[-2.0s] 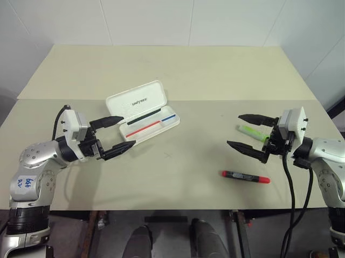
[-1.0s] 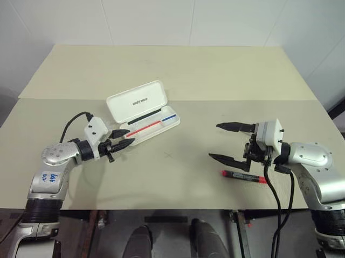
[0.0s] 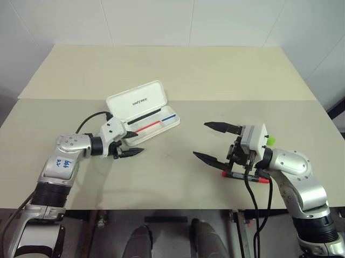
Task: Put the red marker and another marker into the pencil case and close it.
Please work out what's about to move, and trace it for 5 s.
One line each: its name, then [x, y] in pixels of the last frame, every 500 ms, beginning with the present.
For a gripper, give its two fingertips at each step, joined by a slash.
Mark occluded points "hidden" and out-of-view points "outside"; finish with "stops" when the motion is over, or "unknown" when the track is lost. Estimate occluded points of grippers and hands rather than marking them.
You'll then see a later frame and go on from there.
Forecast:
white pencil case: [142, 113] [142, 113] [148, 114] [167, 125] [172, 140] stops
red marker: [246, 177] [246, 177] [246, 177] [246, 177] [246, 177] [246, 177] [246, 177] [246, 177] [243, 170] [238, 160] [221, 142]
left gripper: [139, 135]/[144, 149] [141, 137]/[146, 150] [141, 140]/[143, 144] [153, 149]/[155, 154] [155, 162]/[155, 171] [156, 158]/[154, 178] [149, 151]/[146, 181] [138, 144]/[136, 175] [130, 143]/[128, 172] [125, 139]/[123, 168] [118, 139]/[118, 166]
right gripper: [204, 124]/[193, 152] [203, 118]/[192, 148] [203, 113]/[191, 144] [208, 117]/[197, 147] [215, 118]/[204, 147] [213, 118]/[202, 148] [222, 130]/[212, 157] [250, 157]/[242, 180] [251, 160]/[246, 177] [244, 155]/[240, 165] [226, 140]/[224, 147]

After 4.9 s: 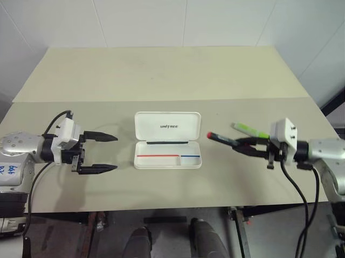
red marker: [230, 142] [186, 142] [163, 146] [162, 149] [165, 152] [165, 151] stops
green highlighter: [254, 134] [254, 134] [254, 134] [254, 134] hidden hidden [250, 131] [250, 131] [243, 129] [223, 130] [182, 149]
left gripper: [118, 139]/[118, 167] [116, 139]/[118, 165] [117, 141]/[121, 167] [118, 139]/[123, 165] [120, 137]/[125, 163] [132, 128]/[137, 156] [144, 120]/[149, 150] [146, 115]/[150, 147] [143, 114]/[148, 147] [131, 126]/[135, 154] [122, 133]/[128, 161]
right gripper: [235, 141]/[232, 148] [191, 139]/[189, 146] [167, 142]/[165, 149] [163, 137]/[163, 153] [164, 115]/[164, 146] [211, 117]/[205, 140] [257, 118]/[247, 135] [256, 127]/[248, 138] [249, 127]/[243, 135] [229, 127]/[225, 137] [189, 144]/[187, 157]

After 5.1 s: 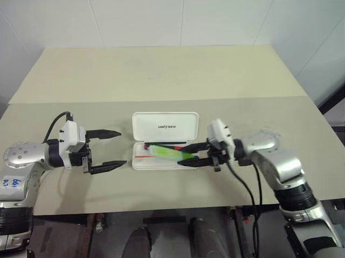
red marker: [164, 149] [164, 149] [164, 149] [164, 149] [163, 146] [163, 153] [166, 153] [169, 153] stops
green highlighter: [172, 154] [156, 158] [152, 163] [151, 162] [151, 158] [153, 161] [155, 161] [158, 161] stops
left gripper: [121, 134]/[127, 161] [115, 135]/[122, 161] [113, 135]/[120, 162] [113, 134]/[121, 160] [115, 133]/[122, 159] [115, 135]/[123, 161] [98, 141]/[113, 155] [80, 147]/[102, 149] [69, 151]/[96, 144] [71, 152]/[97, 146] [78, 147]/[95, 142]
right gripper: [179, 149]/[177, 162] [161, 151]/[161, 163] [155, 157]/[156, 168] [155, 156]/[155, 167] [154, 145]/[155, 168] [152, 139]/[154, 165] [174, 128]/[173, 154] [196, 117]/[193, 143] [214, 107]/[209, 134] [218, 106]/[212, 133] [224, 108]/[217, 135]

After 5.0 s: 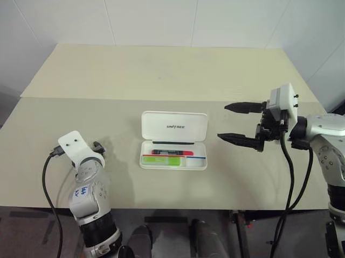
small grey eraser: hidden hidden [111, 108] [152, 103] [185, 140] [197, 158] [195, 160] [200, 160] stops
left gripper: [78, 147]/[95, 142] [86, 146]/[93, 143] [110, 106]/[117, 106] [156, 101]/[160, 104] [188, 138]/[190, 144] [199, 156]/[201, 162] [197, 156]/[200, 164] [203, 156]/[206, 165] [206, 152]/[209, 170] [202, 150]/[203, 172] [175, 132]/[176, 147]
right gripper: [224, 108]/[217, 135] [223, 110]/[217, 138] [230, 114]/[223, 140] [250, 116]/[237, 142] [258, 122]/[243, 148] [256, 124]/[240, 150] [255, 123]/[238, 149] [254, 122]/[237, 148] [255, 122]/[237, 147] [253, 122]/[237, 148] [251, 124]/[238, 151]

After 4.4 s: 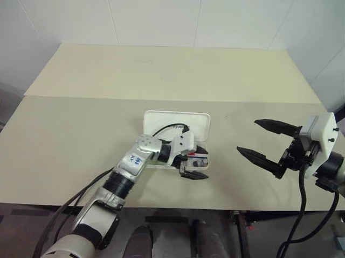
white pencil case: [171, 140] [171, 140] [171, 140] [171, 140] [171, 140] [173, 147] [173, 153] stops
left gripper: [208, 153]/[209, 177] [180, 136]/[181, 152] [152, 119]/[154, 127] [127, 97]/[129, 99] [139, 106]/[140, 109] [148, 118]/[149, 120] [161, 140]/[162, 142] [167, 153]/[168, 155] [170, 154]/[170, 157] [152, 122]/[154, 130] [130, 109]/[136, 129]
right gripper: [254, 121]/[237, 147] [252, 123]/[238, 151] [249, 125]/[239, 154] [247, 127]/[239, 156] [247, 125]/[238, 155] [246, 124]/[236, 154] [245, 123]/[234, 152] [243, 123]/[230, 153] [242, 122]/[228, 151] [242, 118]/[229, 145] [248, 116]/[236, 142]

